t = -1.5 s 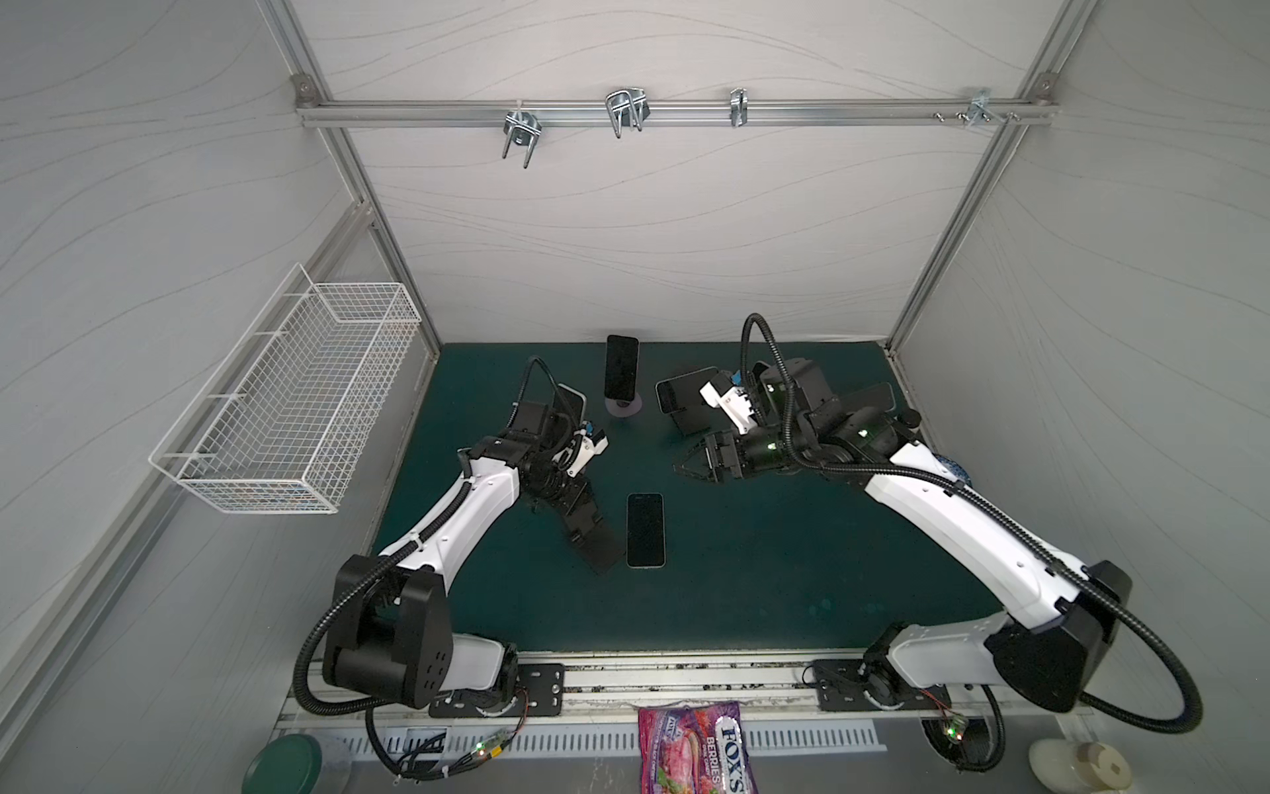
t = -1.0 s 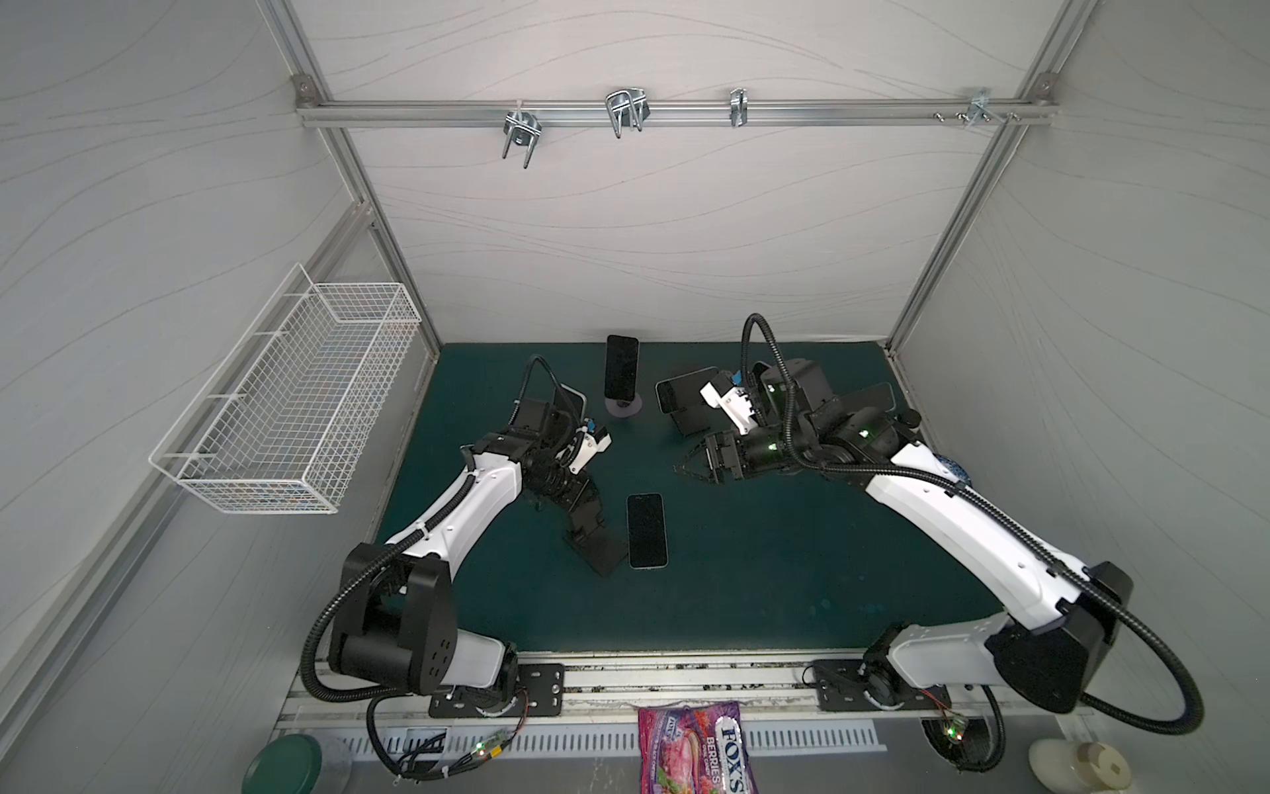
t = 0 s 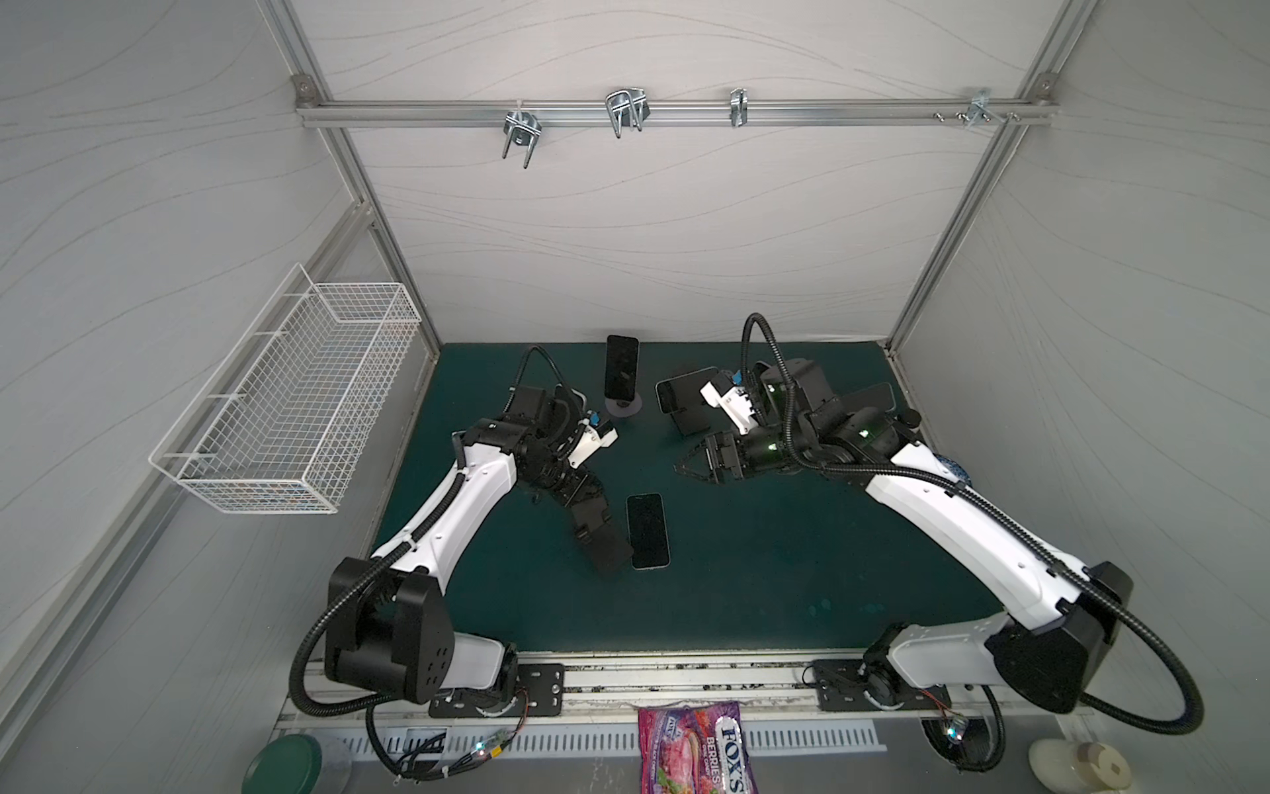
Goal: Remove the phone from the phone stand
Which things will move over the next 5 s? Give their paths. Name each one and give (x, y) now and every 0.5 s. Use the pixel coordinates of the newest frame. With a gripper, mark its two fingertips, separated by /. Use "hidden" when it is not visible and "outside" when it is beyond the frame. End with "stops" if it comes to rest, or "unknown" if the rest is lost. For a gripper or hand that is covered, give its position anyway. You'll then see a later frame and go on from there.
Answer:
black folding phone stand: (597, 530) (575, 528) (553, 525) (539, 523) stops
left gripper: (575, 506)/(601, 492) (553, 508)/(579, 494) (531, 511)/(557, 495) (516, 511)/(543, 495) (513, 508)/(541, 492) (510, 498)/(537, 480) (528, 466)/(545, 445) (553, 437)/(559, 413) (563, 433)/(569, 407) (567, 433)/(574, 407) (570, 435)/(579, 407)
right gripper: (677, 470)/(687, 455) (669, 459)/(679, 443) (661, 448)/(671, 432) (654, 440)/(664, 424) (650, 442)/(660, 426) (646, 446)/(656, 430) (643, 449)/(653, 433) (636, 453)/(646, 438) (626, 458)/(636, 443) stops

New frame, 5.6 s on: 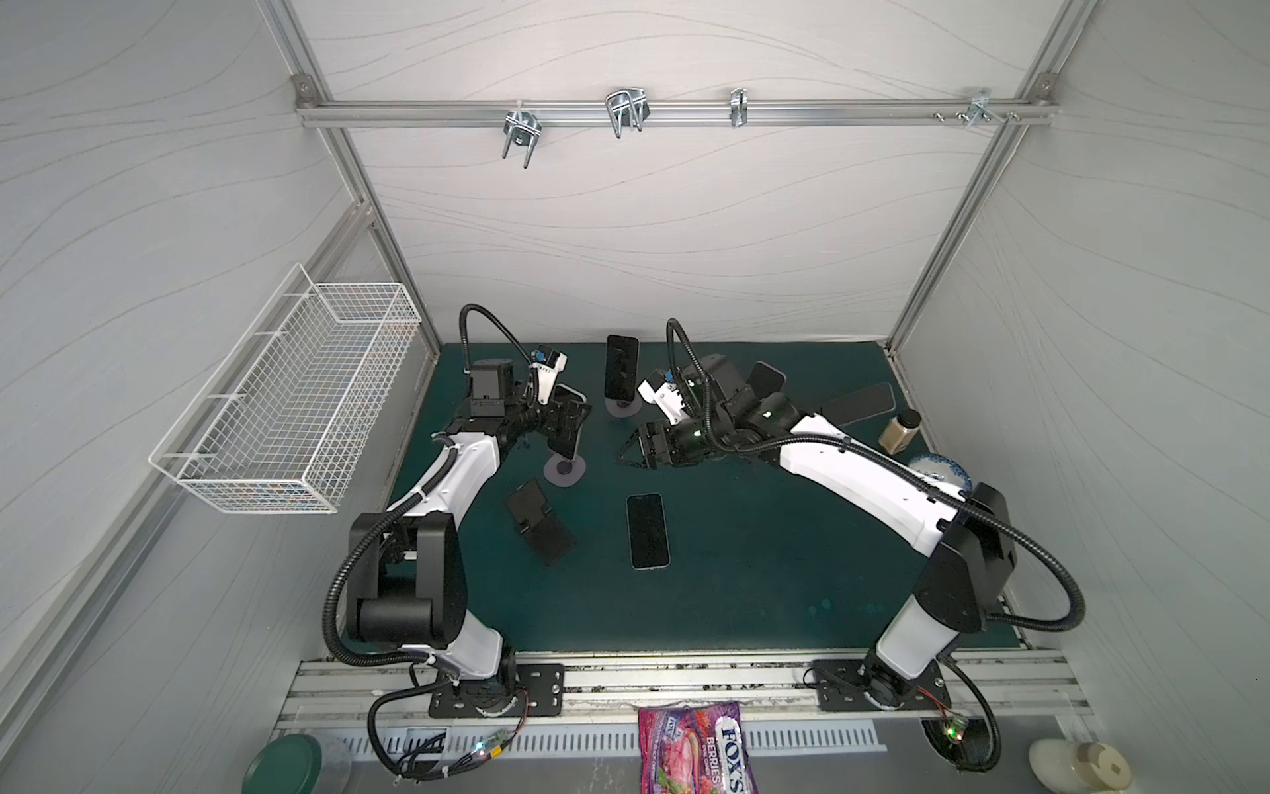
silver-edged smartphone: (568, 421) (568, 421) (568, 421) (568, 421) (568, 421) (568, 421) (568, 421) (568, 421) (566, 411) (578, 403) (601, 401)
left gripper: (574, 435)/(583, 409) (574, 435)/(584, 409) (575, 436)/(584, 411) (575, 437)/(585, 413) (575, 437)/(587, 413) (575, 437)/(587, 413) (575, 435)/(587, 413) (571, 432)/(584, 414) (568, 421)/(583, 405) (580, 413)/(596, 397) (603, 411)/(619, 395)
right gripper: (615, 459)/(625, 443) (613, 457)/(623, 441) (612, 457)/(622, 441) (611, 457)/(621, 441) (611, 457)/(621, 441) (611, 455)/(621, 441) (611, 455)/(621, 441) (611, 455)/(621, 441) (613, 455)/(623, 439) (624, 455)/(634, 439) (652, 453)/(661, 437)

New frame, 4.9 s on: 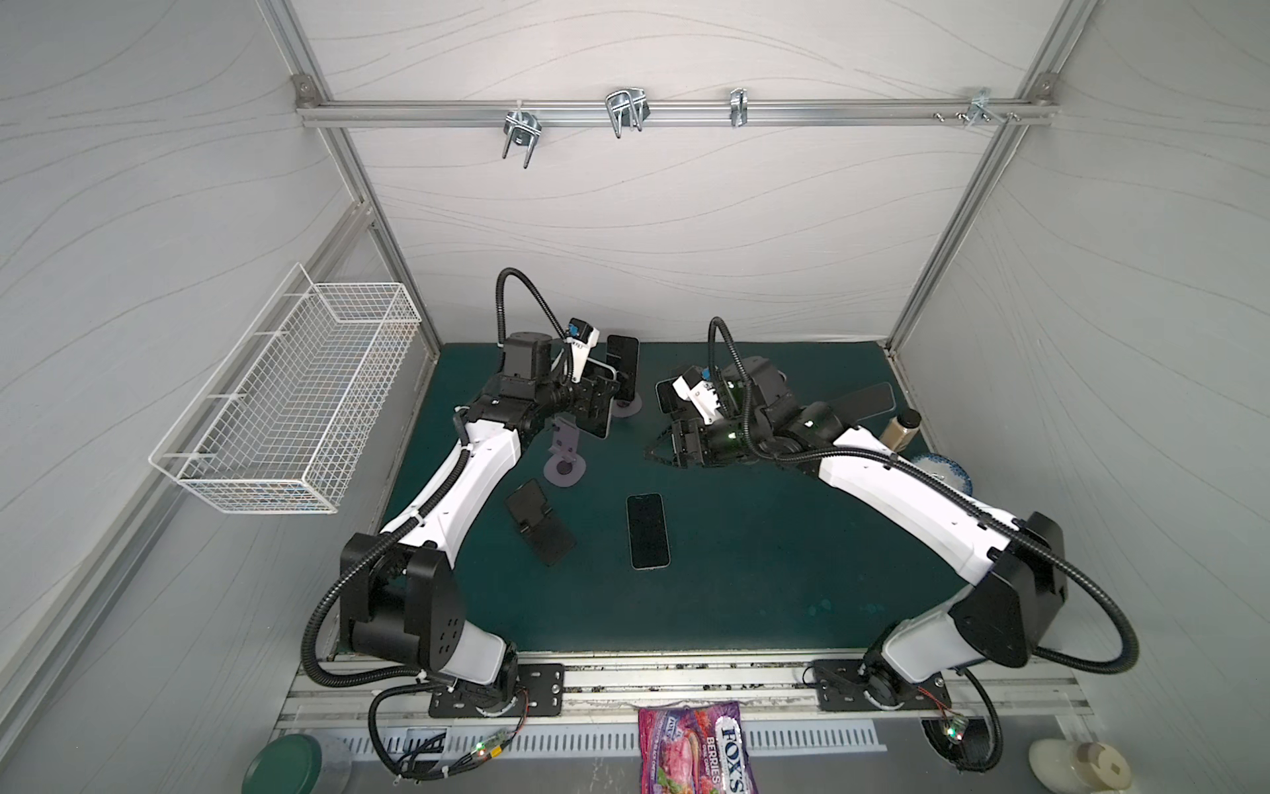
silver-edged smartphone: (595, 399) (625, 409) (638, 423) (639, 439) (642, 450) (644, 455) (641, 454) (639, 451) (639, 453) stops
left gripper: (597, 409)/(613, 393) (625, 418)/(645, 402) (632, 426)/(658, 412) (628, 432)/(659, 425) (627, 439)/(660, 438) (628, 442)/(662, 442) (625, 439)/(659, 439) (623, 435)/(657, 435) stops
right gripper: (645, 455)/(655, 439) (678, 448)/(688, 432) (689, 450)/(699, 434) (696, 456)/(706, 440) stops

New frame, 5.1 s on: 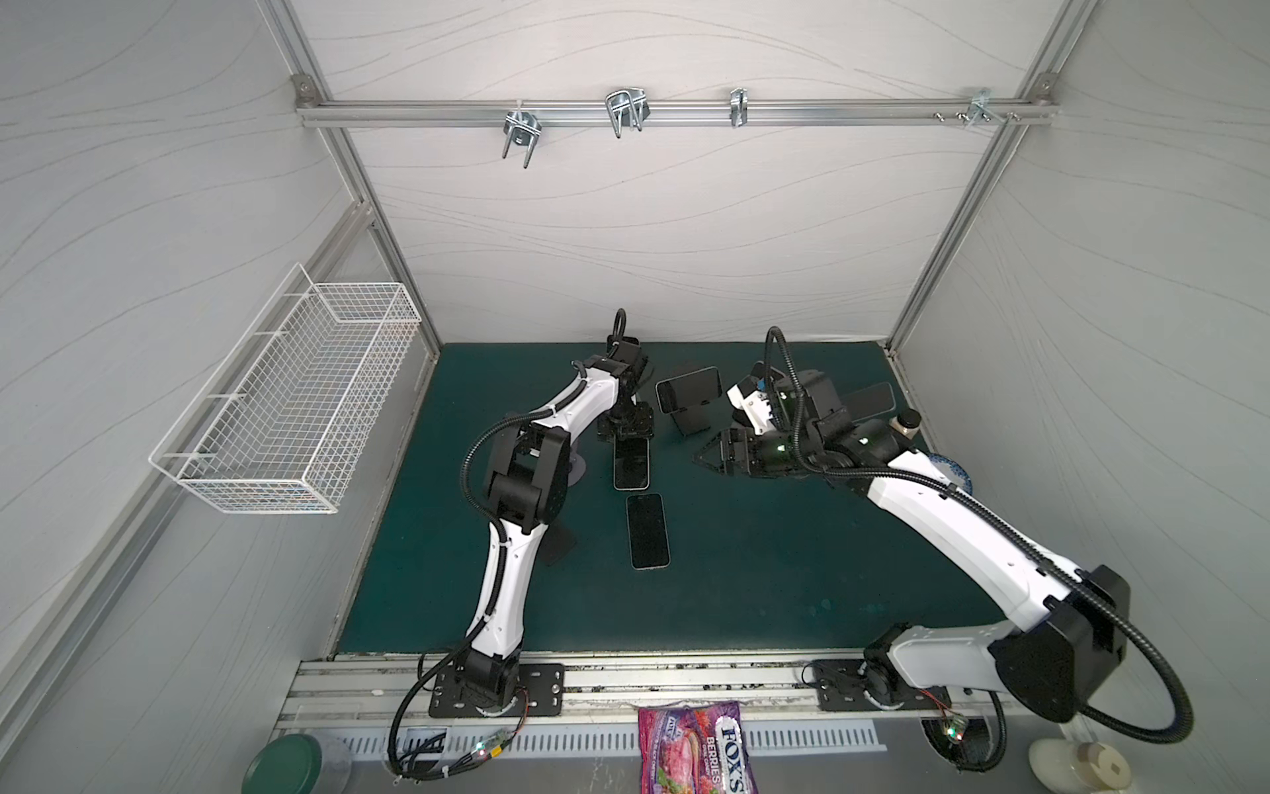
left gripper: (615, 435)/(649, 435) (613, 441)/(647, 441) (611, 440)/(649, 440) (609, 439)/(651, 439) (614, 415)/(650, 408) (615, 395)/(632, 376) (620, 383)/(627, 359) (673, 409)/(685, 384) (708, 435)/(725, 412) (716, 444)/(735, 424) (721, 450)/(741, 431)
right gripper: (695, 461)/(704, 445) (695, 461)/(704, 445) (696, 461)/(706, 445) (698, 461)/(708, 445) (704, 450)/(714, 434) (707, 425)/(717, 409) (746, 406)/(756, 390) (832, 404)/(841, 388) (881, 394)/(890, 377) (888, 394)/(898, 377) (871, 413)/(883, 396)

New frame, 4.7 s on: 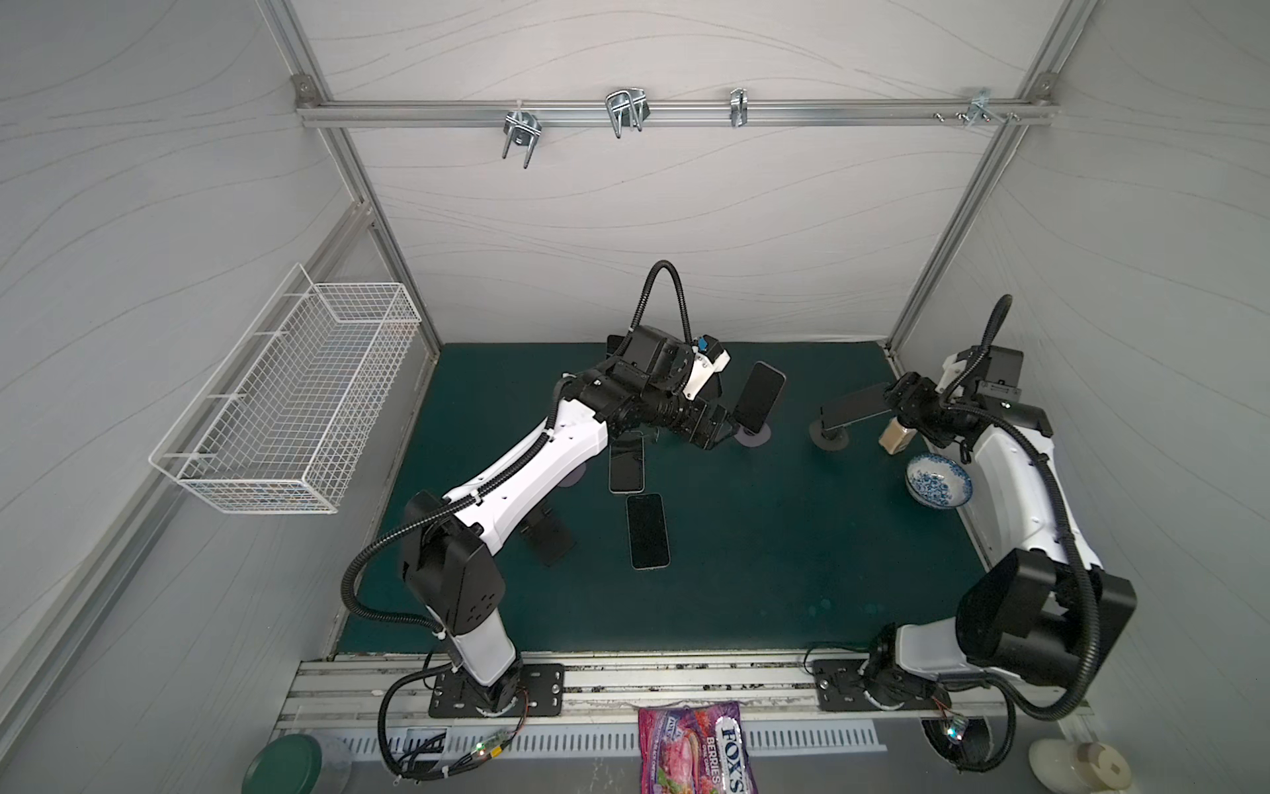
left gripper: (716, 445)/(736, 425) (724, 453)/(744, 435) (728, 459)/(748, 441) (728, 461)/(748, 443) (728, 464)/(750, 446) stops
right gripper: (883, 401)/(893, 385) (863, 421)/(876, 404) (843, 434)/(857, 415) (822, 437)/(835, 417) (817, 434)/(831, 415) (827, 431)/(841, 413) (855, 425)/(869, 409) (854, 421)/(869, 405) (861, 420)/(876, 404) stops

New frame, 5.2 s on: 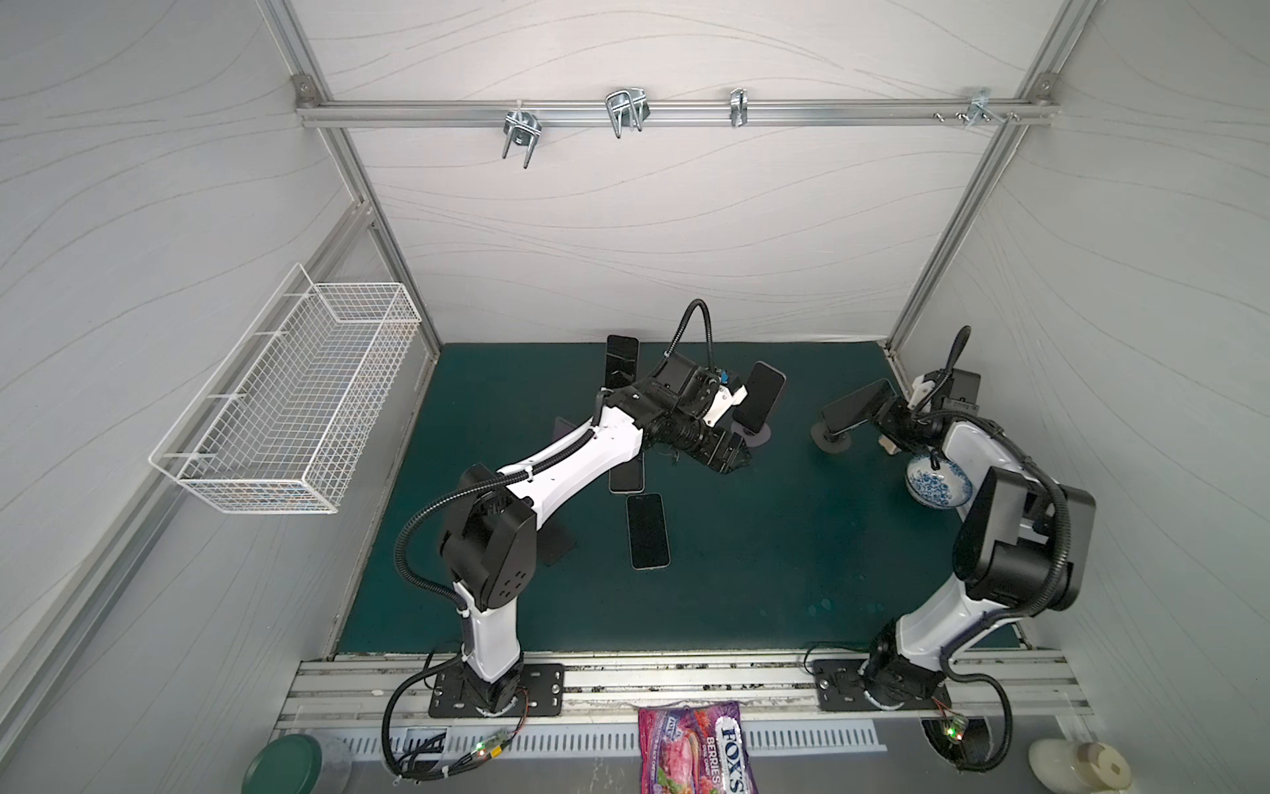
left gripper: (726, 474)/(748, 457) (726, 474)/(748, 457) (726, 474)/(748, 457) (726, 474)/(748, 457) (726, 474)/(748, 457) (726, 476)/(748, 459) (735, 463)/(756, 446) (744, 451)/(764, 433) (772, 453)/(794, 433) stops
right gripper: (873, 419)/(887, 401) (877, 418)/(891, 400) (881, 416)/(895, 399) (883, 415)/(897, 397) (883, 413)/(897, 395) (879, 409)/(893, 391) (870, 394)/(886, 376) (861, 379)/(879, 361) (857, 385)/(879, 369) stops

